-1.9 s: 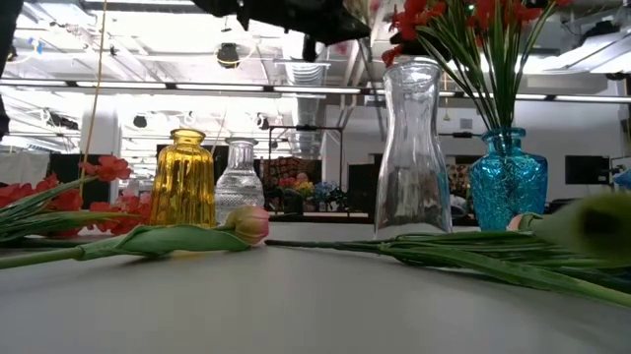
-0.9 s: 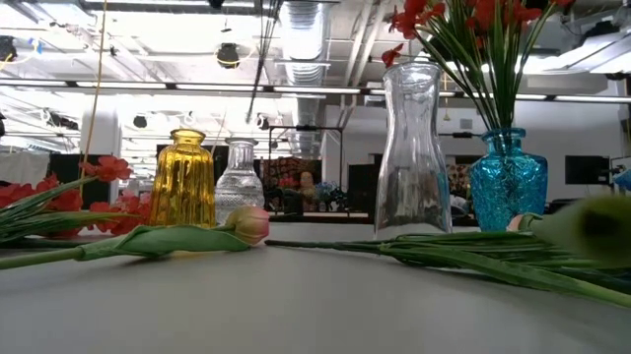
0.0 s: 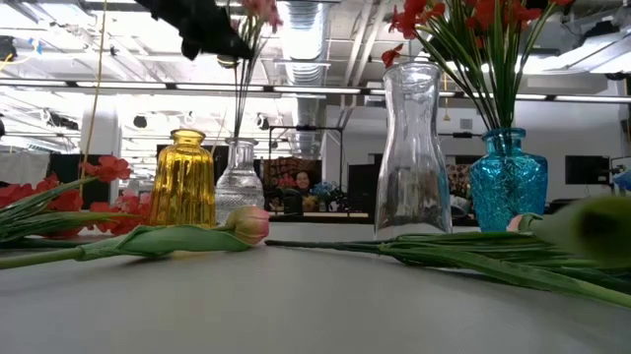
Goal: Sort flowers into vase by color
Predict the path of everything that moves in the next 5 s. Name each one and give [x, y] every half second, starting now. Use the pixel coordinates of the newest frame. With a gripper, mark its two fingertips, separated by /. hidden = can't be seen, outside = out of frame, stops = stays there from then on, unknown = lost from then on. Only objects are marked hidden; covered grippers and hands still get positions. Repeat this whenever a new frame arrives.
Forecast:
pink flower bunch: [248, 56] [257, 88] [259, 98] [264, 97] [268, 95] stops
robot's left gripper: [253, 59]/[253, 59] [243, 73]/[246, 70] [195, 83]/[201, 77] [161, 123]/[175, 121] [156, 164]/[171, 167] [162, 196]/[177, 200] [171, 207]/[185, 210] [174, 208]/[179, 209] [176, 207]/[176, 207] [188, 163]/[188, 163] [186, 98]/[186, 98]

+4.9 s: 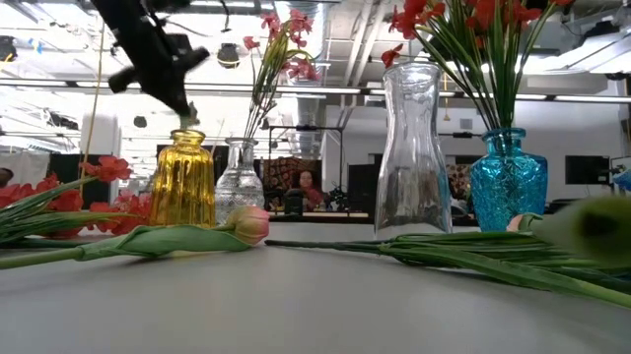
pale tulip with leaf: [185, 126] [191, 55] [205, 41] [219, 28] [219, 16] [227, 23] [227, 23] [228, 20] [229, 23] [228, 35] [226, 59]
robot's left gripper: [187, 111]/[187, 111] [195, 38]/[195, 38] [214, 1]/[214, 1] outside outside outside outside outside outside outside [237, 11]/[237, 11]

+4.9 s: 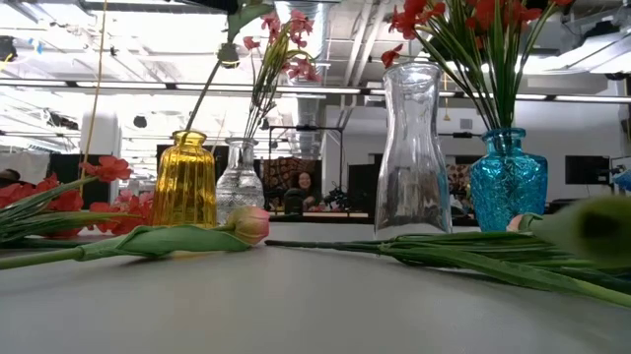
pale tulip with leaf: [225, 55] [230, 74] [235, 89] [235, 90] [235, 90] [235, 90] [235, 88] stops
pink flower bunch: [173, 211] [173, 211] [173, 211] [173, 211] [173, 211] [173, 211] [173, 211] [173, 211] [173, 211] [173, 202] [170, 187]
robot's left gripper: [237, 9]/[237, 9] [235, 15]/[236, 14] [227, 23]/[227, 20] [213, 48]/[217, 45] [202, 104]/[209, 102] [199, 150]/[208, 151] [192, 184]/[199, 185] [198, 207]/[204, 210] [194, 225]/[198, 228] [189, 209]/[189, 210] [167, 192]/[167, 192]

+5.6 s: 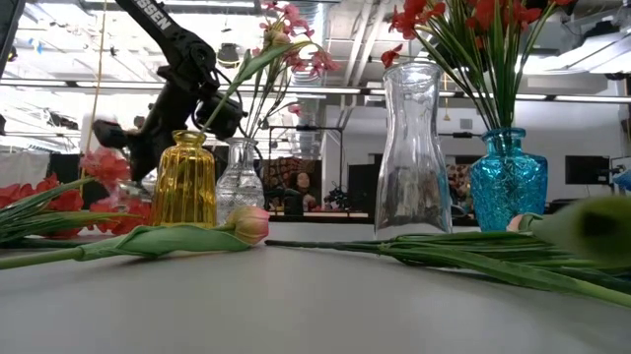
pink flower bunch: [150, 194] [135, 205] stops
robot's left gripper: [133, 178]/[133, 178] [134, 184]/[128, 183] [132, 179]/[124, 181] [120, 192]/[123, 195] [142, 201]/[152, 203] [169, 205]/[181, 207] [166, 204]/[179, 206] [156, 203]/[170, 205] [158, 204]/[171, 205] [153, 217]/[166, 217] [140, 227]/[153, 227]

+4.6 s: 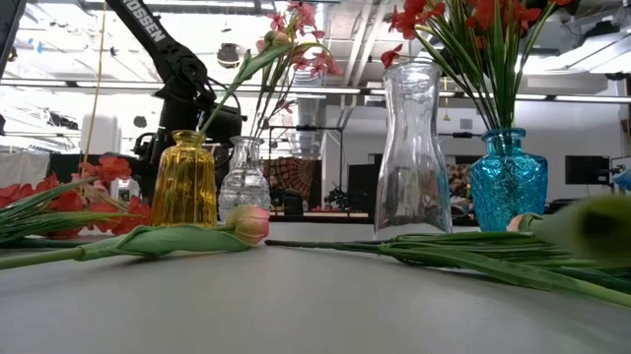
pink flower bunch: [135, 206] [135, 206] [160, 199] [187, 129] [215, 59] [232, 22] [252, 40] [257, 58] [251, 76] [247, 88] [247, 88]
robot's left gripper: [149, 218]/[162, 219] [141, 227]/[152, 227] [145, 221]/[145, 221] [175, 156]/[175, 156] [216, 69]/[216, 69] [237, 36]/[237, 36] [260, 45]/[260, 45] [266, 54]/[267, 53] [257, 63]/[258, 56] [223, 73]/[223, 65] [212, 97]/[213, 90]
robot's right gripper: [430, 67]/[435, 78] [430, 67]/[435, 78] [430, 67]/[435, 78] [430, 67]/[435, 78] [430, 67]/[435, 78] [430, 67]/[435, 78] [430, 67]/[435, 78] [430, 67]/[435, 78] [430, 67]/[435, 78] [438, 49]/[443, 60] [477, 7]/[478, 24]

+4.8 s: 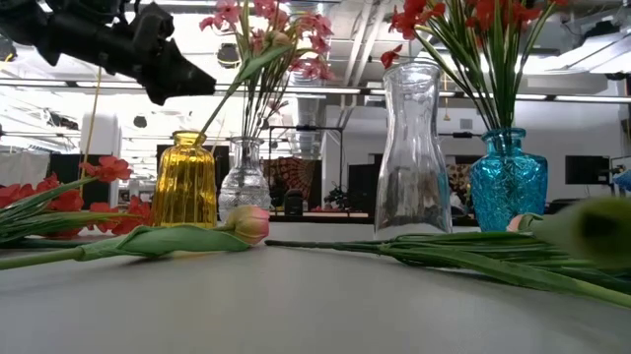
pink tulip with thick green stem: [577, 226] [577, 226] [577, 226] [577, 226] [577, 226] [577, 226] [577, 226] [577, 226] [577, 226] [577, 226] [542, 227]
robot's left gripper: [215, 90]/[215, 84] [212, 96]/[213, 90] [212, 96]/[214, 89] [212, 96]/[214, 89] [212, 96]/[213, 89] [212, 97]/[213, 90] [212, 97]/[213, 90] [212, 98]/[213, 90] [209, 105]/[210, 97] stops
robot's right gripper: [456, 24]/[460, 37] outside/[509, 9] outside/[552, 10] outside outside outside outside outside outside outside outside

